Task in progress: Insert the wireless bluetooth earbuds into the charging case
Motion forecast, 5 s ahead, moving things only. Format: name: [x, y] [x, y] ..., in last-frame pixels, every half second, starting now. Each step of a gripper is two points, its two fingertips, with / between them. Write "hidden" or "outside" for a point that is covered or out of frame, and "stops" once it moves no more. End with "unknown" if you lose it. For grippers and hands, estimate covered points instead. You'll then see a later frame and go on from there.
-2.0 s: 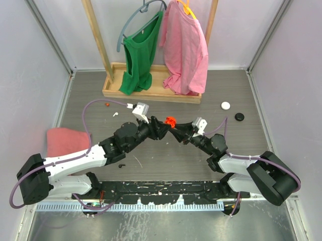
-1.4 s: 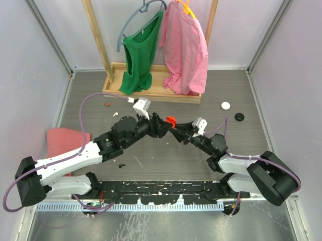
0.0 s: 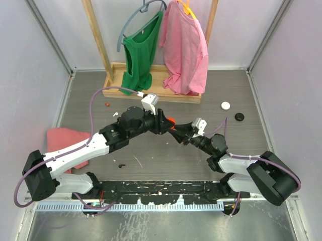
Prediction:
robot's left gripper: [168, 121]/[173, 123] [170, 122]/[175, 125] [169, 122]/[175, 127] [168, 123]/[173, 128] [168, 124]/[173, 130] [159, 118]/[166, 125] [128, 112]/[141, 113] [106, 112]/[117, 108] [102, 106]/[109, 102] [105, 103]/[108, 101] [108, 106]/[109, 105]

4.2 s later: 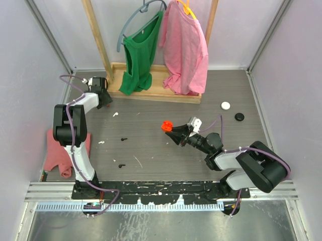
orange earbud: [107, 104] [108, 105] [116, 110] [128, 117] [142, 133] [148, 144] [148, 145] hidden hidden [145, 146] [145, 146]
robot's left gripper: [102, 105]/[108, 102] [106, 104]/[108, 102] [109, 108]/[110, 107] [127, 114]/[128, 114] [146, 133]/[147, 134] [149, 142]/[151, 142] [147, 142]/[153, 143] [141, 144]/[148, 145] [136, 142]/[144, 144] [139, 141]/[147, 143] [142, 142]/[148, 143]

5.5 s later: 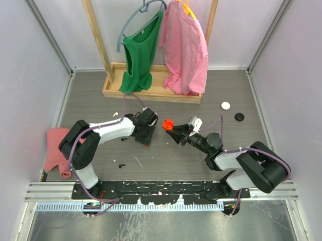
orange earbud: [145, 146] hidden hidden hidden hidden hidden hidden [166, 128] [166, 128] [166, 128] [164, 130]
robot's left gripper: [144, 143]/[148, 144] [145, 143]/[148, 143] [143, 136]/[146, 137] [143, 126]/[145, 127] [152, 121]/[155, 122] [162, 121]/[164, 122] [164, 121]/[167, 122] [164, 122]/[166, 123] [162, 123]/[166, 124] [155, 122]/[166, 126] [148, 119]/[160, 123]

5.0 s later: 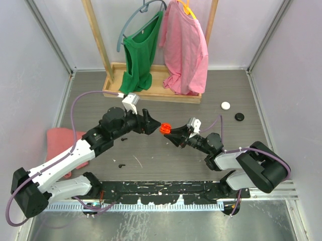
robot's left gripper: [148, 119]/[160, 123] [157, 126]/[166, 126] [164, 126]/[170, 125] [162, 124]/[167, 124] [160, 123]/[166, 124] [158, 129]/[164, 128] [160, 124]/[165, 123] [159, 124]/[164, 124] [160, 128]/[164, 127] [162, 124]/[165, 124] [135, 122]/[147, 124]
robot's right gripper: [164, 134]/[166, 130] [162, 136]/[164, 131] [161, 136]/[163, 132] [161, 137]/[162, 133] [160, 138]/[161, 133] [160, 137]/[161, 133] [160, 137]/[161, 133] [160, 137]/[161, 133] [160, 137]/[161, 133] [160, 137]/[161, 133] [159, 130]/[160, 127]

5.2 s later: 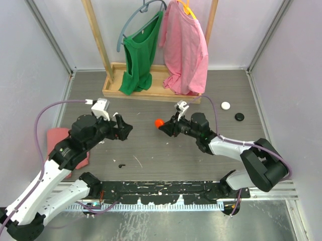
orange charging case: [159, 123] [162, 121] [163, 118] stops
black charging case: [240, 117] [240, 117] [240, 117] [240, 117] hidden hidden hidden [238, 116] [234, 119] [213, 125] hidden
robot's left gripper: [117, 123]/[132, 126] [88, 123]/[109, 124] [84, 125]/[105, 126] [85, 127]/[105, 126] [85, 128]/[106, 127] [88, 129]/[108, 128] [89, 129]/[108, 128] [89, 129]/[109, 129] [90, 129]/[109, 129] [97, 130]/[116, 131] [108, 132]/[125, 133]
robot's right gripper: [160, 127]/[162, 125] [160, 124]/[164, 124] [160, 118]/[165, 119] [167, 122]/[178, 124] [192, 121]/[208, 124] [220, 116]/[236, 124] [238, 112]/[251, 122] [236, 113]/[245, 120] [234, 116]/[242, 121] [210, 123]/[219, 126] [188, 132]/[197, 131]

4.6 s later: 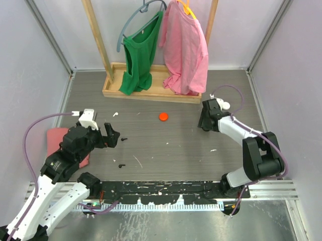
black charging case: [206, 128] hidden hidden hidden hidden [150, 140] [149, 138] [146, 136] [144, 134] [143, 126] [142, 120]
robot's left gripper: [101, 131]/[119, 132] [110, 132]/[127, 133] [122, 133]/[137, 134] [131, 135]/[145, 134] [143, 136]/[152, 134] [147, 136]/[153, 135] [149, 136]/[152, 135] [149, 137]/[151, 136] [142, 131]/[144, 132] [139, 123]/[140, 124] [140, 117]/[141, 118]
robot's right gripper: [203, 126]/[212, 128] [182, 133]/[191, 131] [165, 138]/[172, 131] [155, 141]/[160, 131] [151, 143]/[154, 132] [149, 144]/[152, 133] [148, 144]/[151, 133] [146, 146]/[151, 129] [148, 139]/[156, 121] [150, 139]/[158, 126] [147, 136]/[153, 125]

